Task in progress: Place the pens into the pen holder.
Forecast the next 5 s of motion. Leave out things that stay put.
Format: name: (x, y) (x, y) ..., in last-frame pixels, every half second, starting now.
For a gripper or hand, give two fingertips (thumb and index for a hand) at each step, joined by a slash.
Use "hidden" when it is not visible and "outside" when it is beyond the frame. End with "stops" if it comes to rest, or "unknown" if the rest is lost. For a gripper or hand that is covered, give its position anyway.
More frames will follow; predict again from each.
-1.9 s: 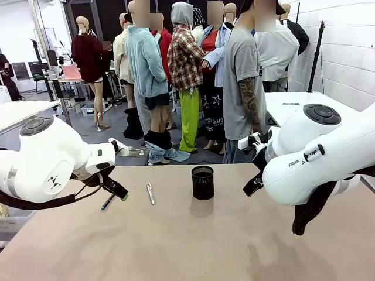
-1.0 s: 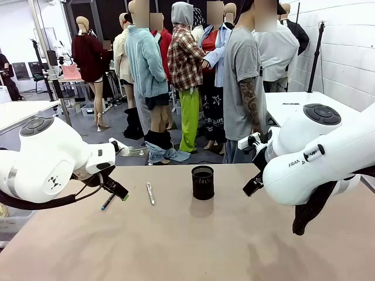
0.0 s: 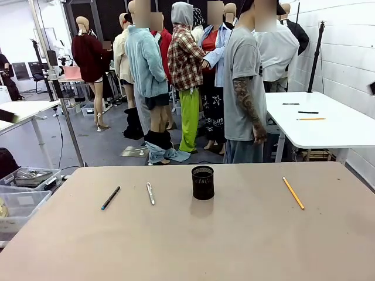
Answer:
orange pencil: (311, 119) (311, 119) hidden hidden hidden hidden (280, 81) (280, 81) (282, 82) (287, 82) (294, 83)
hand on the left: (265, 139)/(262, 143) (289, 110)/(287, 115) (296, 110)/(296, 116) (302, 111)/(305, 116) (306, 109)/(310, 113) (295, 96)/(299, 101) (285, 84)/(288, 88) (282, 82)/(285, 86) (295, 98)/(299, 101) (301, 105)/(306, 108) (296, 98)/(300, 102)
hand on the right: outside outside outside outside outside outside (275, 85)/(273, 93) (275, 85)/(272, 94) (280, 83)/(279, 91) (286, 80)/(287, 87) (292, 81)/(292, 88)
robot's left gripper: (16, 122)/outside outside stops
robot's right gripper: outside outside (355, 111)/(324, 125) (318, 156)/(294, 168) (320, 153)/(295, 164) (310, 165)/(288, 173) (305, 177)/(285, 182) (304, 187)/(284, 191) (302, 188)/(284, 192) (296, 189)/(288, 191) (292, 190)/(290, 191)

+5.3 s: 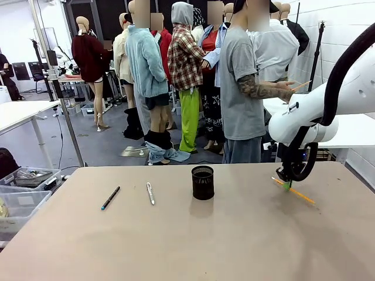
yellow pencil with white eraser: (294, 190) (274, 161) (236, 138) (208, 133) (196, 141) (196, 147) (196, 155) (197, 169) (196, 173) stops
slim grey pen: (291, 104) hidden hidden hidden hidden hidden hidden (291, 103) hidden (299, 81) (299, 81)
hand on the left: (294, 92)/(298, 97) (286, 84)/(290, 88) (283, 86)/(287, 90) (282, 89)/(286, 93) (286, 94)/(290, 98) (290, 100)/(294, 103) (290, 102)/(295, 104) (292, 102)/(297, 104) (295, 89)/(300, 91) (297, 80)/(301, 83) (298, 81)/(302, 85)
hand on the right: (294, 83)/(295, 89) (286, 82)/(288, 89) (281, 84)/(283, 90) (283, 86)/(286, 92) (294, 90)/(297, 95) (299, 94)/(302, 99) (296, 96)/(298, 102) (296, 97)/(299, 102) outside (292, 85)/(294, 91) (294, 85)/(296, 92)
robot's right gripper: (288, 187)/(287, 188) (270, 157)/(270, 158) (231, 131)/(231, 131) (202, 127)/(202, 127) (193, 136)/(193, 137) (195, 143)/(195, 144) (195, 152)/(195, 152) (196, 157)/(196, 159) (218, 148)/(217, 153) (310, 144)/(302, 150) outside

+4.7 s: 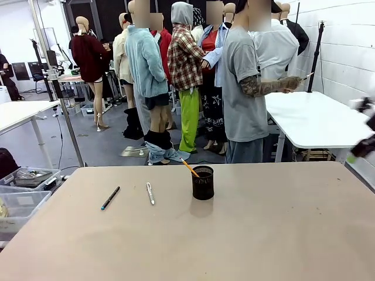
orange pencil: (301, 81) (301, 81) (297, 82) (293, 83) (275, 86) (250, 91) (221, 96) (203, 104) (203, 110) (179, 113) (168, 114)
black marker pen: (295, 84) (295, 84) (291, 85) (288, 86) (272, 88) (249, 91) (221, 98) (203, 105) (203, 110) (179, 112) (166, 114)
slim grey pen: (299, 81) (299, 81) (294, 83) (290, 85) (273, 87) (250, 91) (221, 97) (204, 105) (203, 110) (179, 113) (167, 114)
hand on the left: (299, 78)/(302, 82) (298, 83)/(302, 87) (294, 84)/(298, 89) (290, 85)/(294, 90) (273, 87)/(276, 92) (250, 90)/(253, 96) (222, 95)/(226, 101) (205, 101)/(209, 108) (206, 107)/(209, 115) (182, 110)/(186, 117) (170, 112)/(173, 120)
hand on the right: (292, 85)/(294, 91) (295, 85)/(298, 92) (290, 89)/(290, 97) (285, 93)/(282, 101) (280, 95)/(276, 105) (269, 99)/(264, 110) (243, 105)/(237, 116) (223, 108)/(215, 119) (220, 111)/(210, 122) (196, 114)/(184, 126) (184, 115)/(172, 127)
robot's left gripper: outside outside (3, 118)/outside (80, 134)/(57, 126) (80, 132)/(58, 125) (100, 167)/(81, 162) (110, 185)/(92, 181) (116, 196)/(99, 192) (117, 200)/(100, 196) stops
robot's right gripper: (355, 155)/(343, 159) outside stops

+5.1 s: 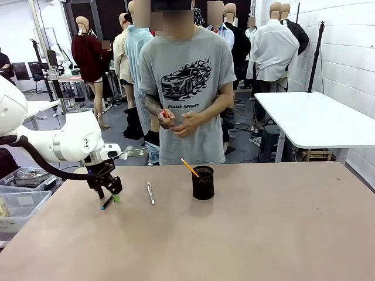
black pen with blue end: (111, 198) (110, 198) (119, 197) (127, 184) (136, 163) (96, 138) (39, 124) (91, 124) (130, 125) (145, 125) (178, 134)
orange pencil: (166, 114) (166, 115) (166, 123) (172, 125) (181, 122) (199, 161) (202, 180) (203, 183) stops
black marker pen: (165, 114) (165, 115) (165, 123) (169, 123) (174, 118) (195, 148) (200, 175) stops
slim grey pen: (165, 115) (165, 116) (166, 123) (171, 124) (178, 119) (196, 151) (202, 180) (203, 184) stops
hand on the left: (169, 112)/(172, 120) (168, 113)/(171, 121) (170, 121)/(172, 129) (172, 122)/(172, 130) (174, 119)/(171, 126) (200, 150)/(195, 157) (193, 166)/(198, 172) (178, 118)/(172, 114) (165, 138)/(162, 142) (158, 146)/(158, 153) (159, 146)/(159, 153)
hand on the right: (183, 115)/(170, 128) (184, 115)/(172, 126) (194, 124)/(183, 134) (210, 126)/(199, 136) (230, 125)/(219, 135) (232, 127)/(222, 137) (229, 128)/(220, 139) (226, 142)/(219, 152) (229, 154)/(229, 162) (226, 157)/(229, 164) (226, 158)/(229, 166)
robot's left gripper: (117, 201)/(103, 198) (112, 201)/(105, 199) (112, 201)/(110, 200) (125, 186)/(124, 186) (136, 167)/(136, 167) (94, 141)/(95, 141) (41, 129)/(42, 129) (92, 129)/(92, 128) (144, 129)/(144, 129) (146, 130)/(146, 130) (177, 139)/(178, 139)

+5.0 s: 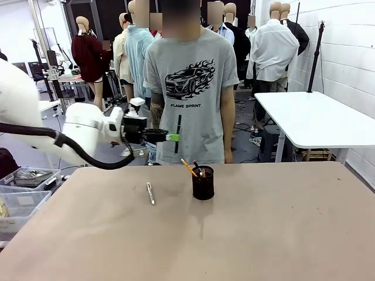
black pen with blue end: (178, 134) (192, 139) (200, 144) (205, 151) (206, 154) (205, 172) (204, 183) stops
hand on the left: (159, 146)/(159, 153) (163, 148)/(162, 155) (172, 149)/(170, 156) (176, 150)/(174, 157) (176, 150)/(174, 157) (173, 151)/(171, 159) (171, 154)/(169, 162) (170, 156)/(167, 163) stops
hand on the right: (226, 158)/(229, 166) (235, 157)/(236, 164) (243, 157)/(244, 164) (246, 157)/(247, 164) (245, 158)/(246, 165) stops
robot's left gripper: (177, 139)/(178, 139) (193, 144)/(194, 143) (202, 151)/(203, 150) (206, 158)/(207, 157) (208, 160)/(209, 159) (208, 159)/(210, 156) (198, 146)/(202, 141) (158, 123)/(157, 118) (137, 142)/(128, 139) (137, 160)/(125, 159) (150, 172)/(135, 173)

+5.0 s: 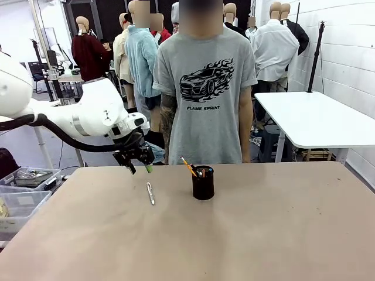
white and silver pen: (151, 193) (151, 193) (151, 193) (151, 193) (150, 193) (146, 194) (147, 191) (150, 176) (165, 153) (175, 140) (176, 140)
robot's left gripper: (150, 172)/(135, 173) (150, 185)/(135, 186) (150, 189)/(134, 190) (156, 193)/(140, 194) (153, 195)/(141, 195) (149, 195)/(146, 195) (149, 195)/(146, 195) (153, 178)/(150, 178) (172, 154)/(170, 154) (173, 145)/(173, 145) (177, 143)/(176, 142)

